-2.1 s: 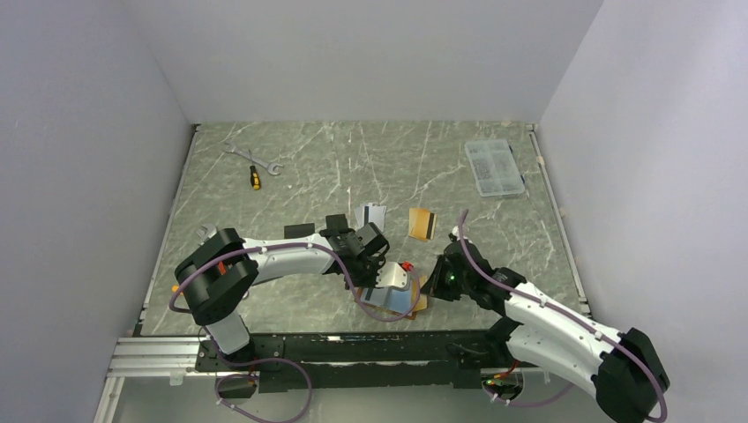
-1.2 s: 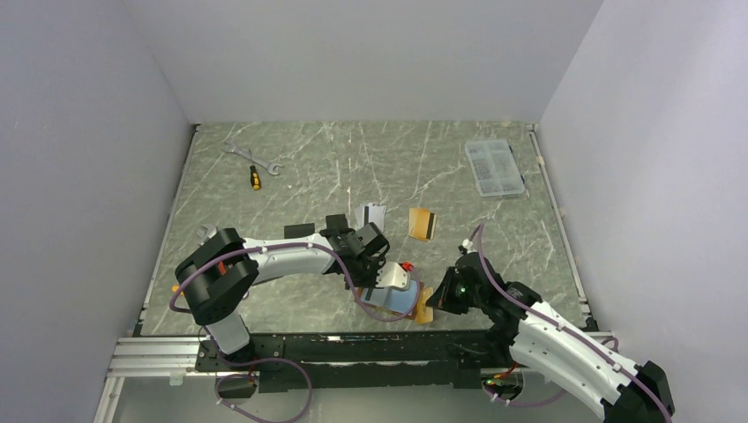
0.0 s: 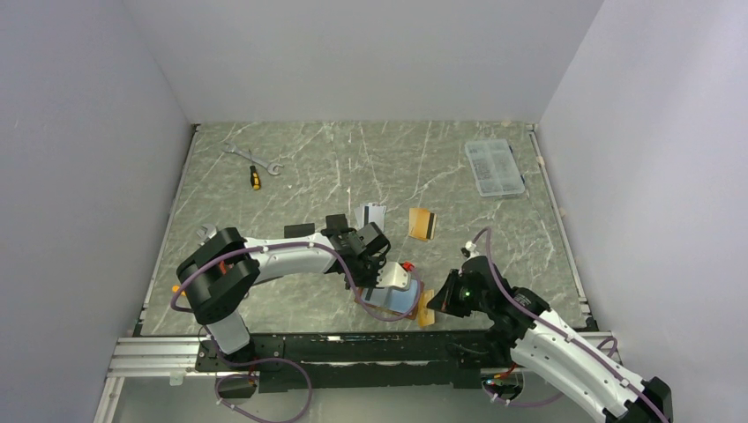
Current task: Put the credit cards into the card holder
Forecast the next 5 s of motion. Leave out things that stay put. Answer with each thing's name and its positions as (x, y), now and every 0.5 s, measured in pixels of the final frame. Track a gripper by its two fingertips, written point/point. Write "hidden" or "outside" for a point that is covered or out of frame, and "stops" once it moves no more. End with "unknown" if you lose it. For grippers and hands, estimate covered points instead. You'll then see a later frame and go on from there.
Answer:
gold credit card: (427, 307) (424, 308) (423, 308) (421, 308) (417, 305) (409, 297) (406, 296) (404, 292) (402, 288) (400, 283) (395, 278)
robot's right gripper: (429, 305)/(429, 305) (427, 306)/(427, 306) (426, 306)/(426, 306) (424, 305)/(424, 305) (421, 300)/(421, 300) (411, 293)/(411, 293) (403, 292)/(403, 292) (396, 282)/(396, 282) (392, 283)/(392, 283) (396, 275)/(396, 275) (398, 276)/(398, 276)

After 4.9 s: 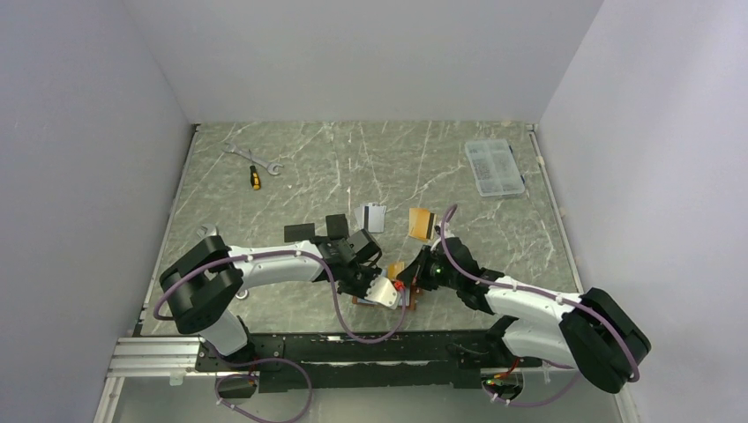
robot's left gripper: (363, 290)/(363, 290) (363, 290)/(363, 290) (352, 290)/(348, 298) (351, 291)/(350, 294) (357, 299)/(357, 299) stops
robot's right gripper: (398, 275)/(398, 276) (398, 276)/(398, 276) (397, 276)/(397, 276) (396, 275)/(396, 275) (399, 276)/(399, 276) (399, 281)/(399, 281) (398, 286)/(398, 286) (394, 285)/(394, 285) (389, 284)/(389, 284) (385, 283)/(397, 287) (374, 282)/(392, 285)

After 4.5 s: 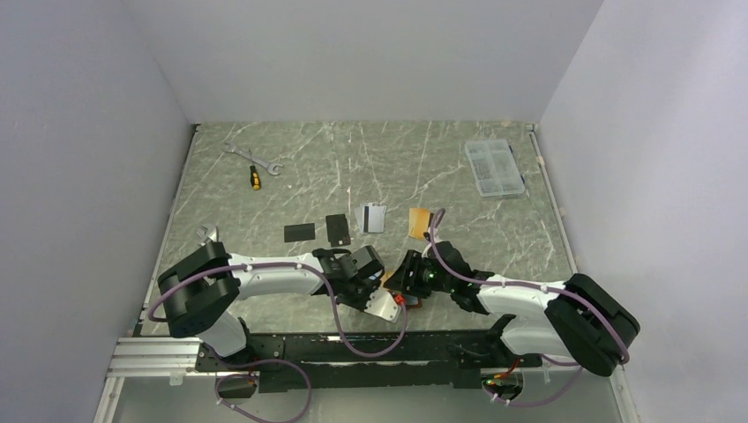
robot's left gripper: (359, 298)/(359, 298) (359, 298)/(359, 298) (338, 274)/(338, 275) (305, 257)/(305, 259) (305, 254)/(305, 256) (305, 255)/(306, 256) (308, 247)/(309, 252) (336, 216)/(339, 221) (359, 206)/(361, 212) (363, 210)/(365, 214) (364, 213)/(366, 216)
robot's right gripper: (385, 283)/(396, 287) (374, 282)/(392, 285) (363, 284)/(391, 286) (362, 288)/(391, 285) (362, 288)/(391, 286) (367, 287)/(387, 286) (372, 276)/(399, 274) (386, 211)/(407, 216) (381, 206)/(394, 212) (382, 206)/(391, 213) (381, 209)/(388, 215)

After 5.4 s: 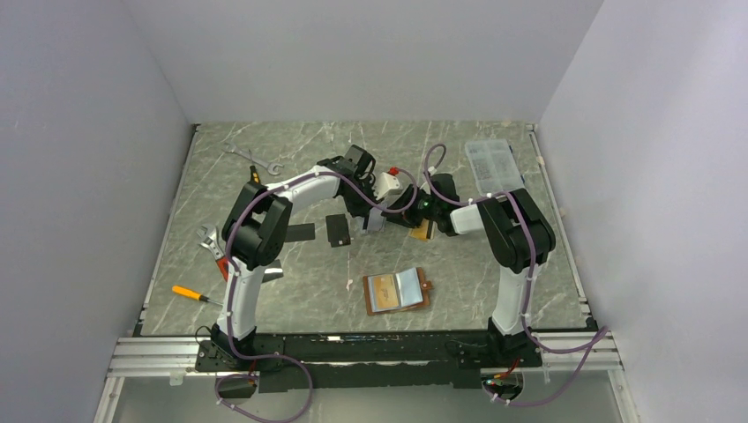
silver credit card with black stripe: (373, 219) (373, 219) (373, 219) (373, 218) (375, 217) (373, 216) (370, 214) (370, 212) (365, 209) (359, 213) (357, 207)
robot's left gripper: (365, 214)/(366, 216) (365, 214)/(366, 216) (366, 215)/(367, 217) (367, 216)/(368, 220) (341, 174)/(355, 191) (354, 218)/(361, 220) (361, 204)/(361, 207) (362, 209)/(363, 211) (362, 207)/(362, 207) (361, 211)/(361, 211) (358, 204)/(358, 204)
robot's right gripper: (383, 213)/(387, 218) (381, 209)/(386, 213) (378, 214)/(381, 217) (377, 215)/(377, 215) (379, 212)/(380, 212) (380, 208)/(380, 208) (373, 209)/(374, 209) (373, 207)/(373, 207) (369, 204)/(369, 204) (362, 210)/(363, 210) (360, 215)/(362, 216)

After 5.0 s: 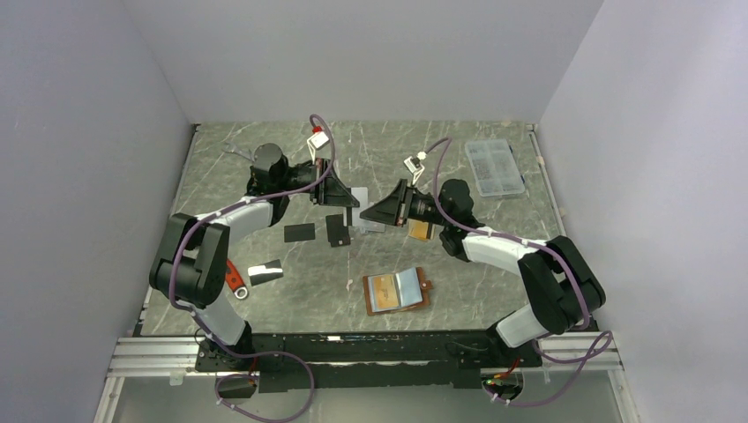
silver credit card with black stripe: (356, 207) (354, 209) (372, 234) (402, 273) (414, 290) (411, 291) (410, 291) (412, 292) (414, 292) stops
robot's left gripper: (358, 204)/(358, 204) (357, 203)/(357, 203) (354, 198)/(351, 201) (360, 240)/(365, 245) (361, 275)/(367, 278) (360, 296)/(366, 297) (369, 289)/(373, 290) (358, 275)/(367, 280) (368, 283)/(377, 287) (377, 281)/(384, 282) (384, 281)/(386, 282)
robot's right gripper: (360, 215)/(361, 215) (352, 210)/(352, 210) (360, 227)/(360, 227) (398, 277)/(398, 277) (414, 293)/(414, 293) stops

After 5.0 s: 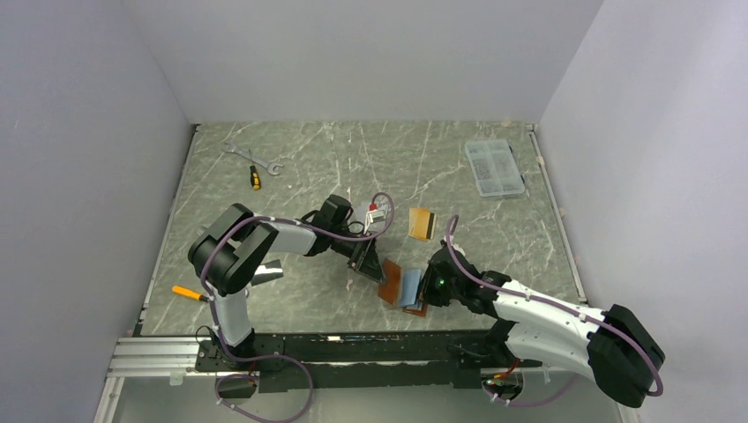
silver credit card with black stripe: (420, 292) (418, 292) (416, 292) (414, 292) (411, 291) (410, 291) (411, 293) (413, 281) (408, 260) (380, 281) (382, 292)
robot's left gripper: (384, 281)/(386, 282) (377, 274)/(381, 275) (376, 276)/(380, 276) (376, 273)/(379, 273) (381, 274)/(385, 276) (377, 273)/(381, 275) (381, 279)/(382, 280) (380, 279)/(380, 279) (379, 281)/(379, 281) (378, 272)/(378, 272) (374, 269)/(374, 269)
robot's right gripper: (413, 297)/(413, 297) (413, 295)/(413, 295) (410, 294)/(410, 294) (409, 295)/(409, 295) (407, 295)/(407, 295) (403, 294)/(404, 294) (405, 296)/(405, 296) (411, 293)/(411, 293) (404, 264)/(404, 264) (382, 286)/(382, 286) (387, 303)/(387, 303)

